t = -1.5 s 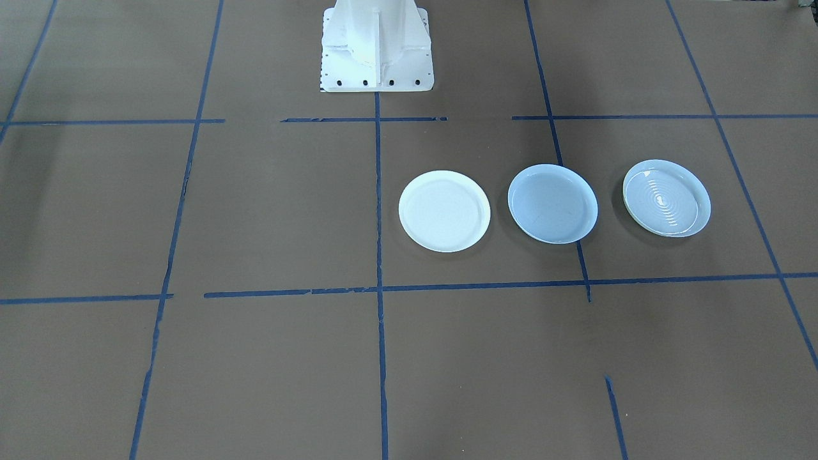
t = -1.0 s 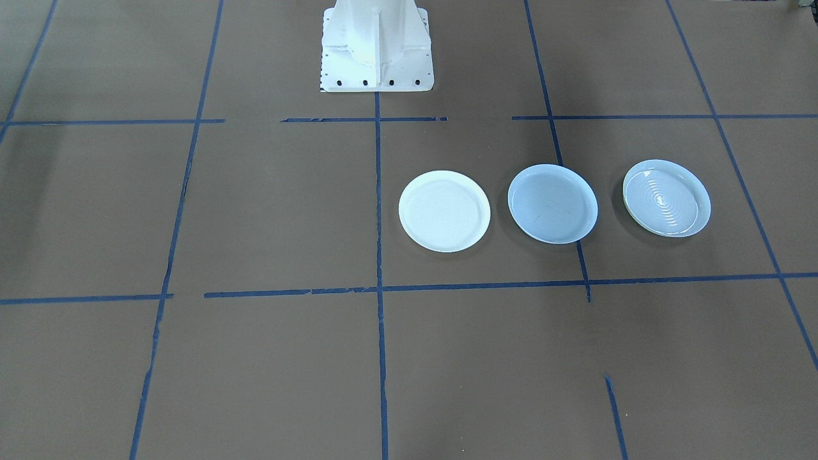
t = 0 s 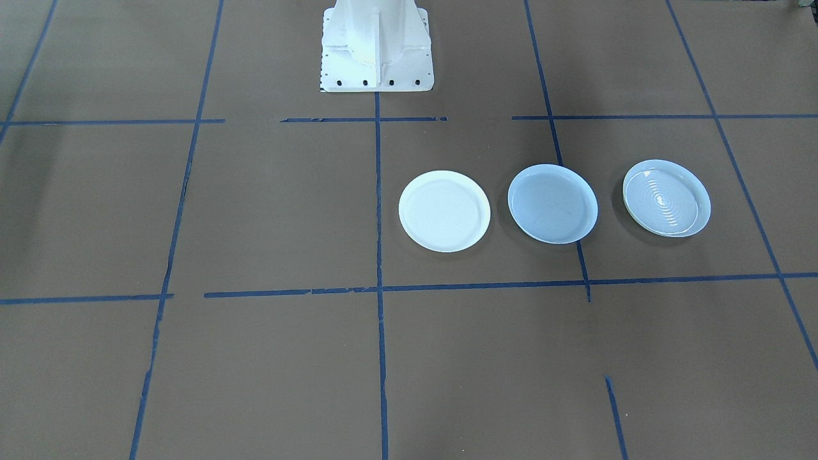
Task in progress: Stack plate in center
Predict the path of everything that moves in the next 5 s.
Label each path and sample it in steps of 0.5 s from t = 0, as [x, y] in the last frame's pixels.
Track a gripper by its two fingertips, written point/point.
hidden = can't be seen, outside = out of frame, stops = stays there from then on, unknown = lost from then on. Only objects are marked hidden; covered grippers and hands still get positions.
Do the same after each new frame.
light blue plate: [666, 198] [666, 198] [666, 198] [662, 199] [657, 200] [654, 200] [667, 193] [636, 208] [577, 207] [566, 205] [564, 202]
black robot gripper: outside outside [727, 184]/[771, 189] [717, 189]/[748, 193] [704, 194]/[721, 197] [695, 198]/[698, 200] [711, 189]/[715, 192] [681, 200]/[685, 202] [620, 200]/[624, 202] [607, 198]/[611, 201] [605, 196]/[609, 199]

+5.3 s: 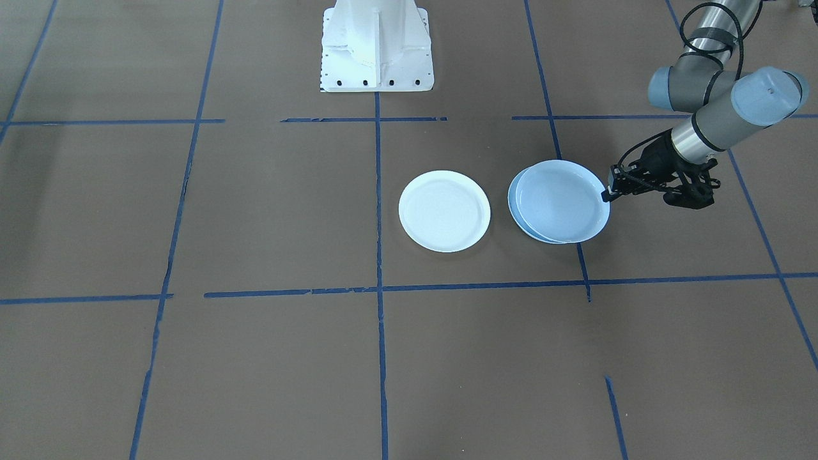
white plate: [444, 211] [444, 211] [444, 211] [444, 211] [444, 211] [444, 211] [444, 211] [444, 211] [443, 210] [437, 199] [465, 192]
black robot gripper: [603, 195]/[607, 198] [596, 193]/[615, 198] [589, 191]/[622, 198] [552, 192]/[587, 197] [507, 194]/[543, 196] [468, 195]/[503, 195] [470, 193]/[494, 193] [471, 190]/[486, 191] [473, 188]/[478, 189] [475, 186]/[480, 188] [506, 181]/[511, 183]

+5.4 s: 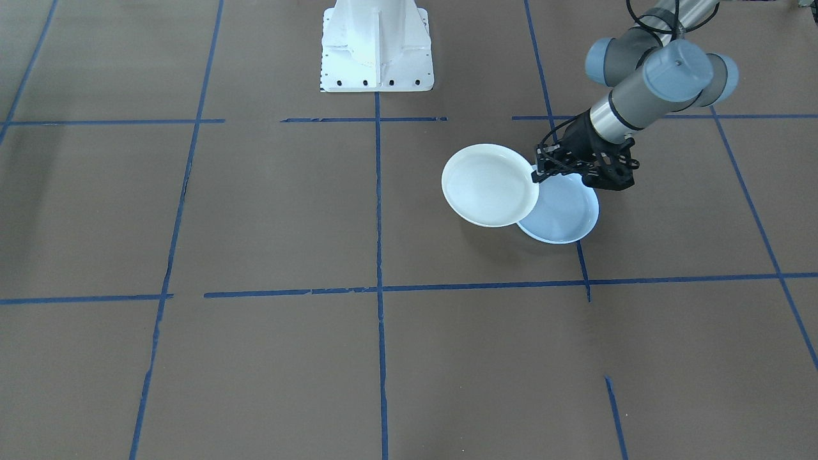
white plate: [489, 185] [521, 192] [552, 199] [564, 202] [560, 202] stops
black robot gripper: [533, 176]/[538, 179] [564, 184]/[568, 187] [595, 192]/[599, 195] [605, 194]/[615, 198] [599, 192]/[619, 197] [593, 189]/[623, 196] [638, 198]/[676, 206] [683, 207]/[725, 216] outside outside outside

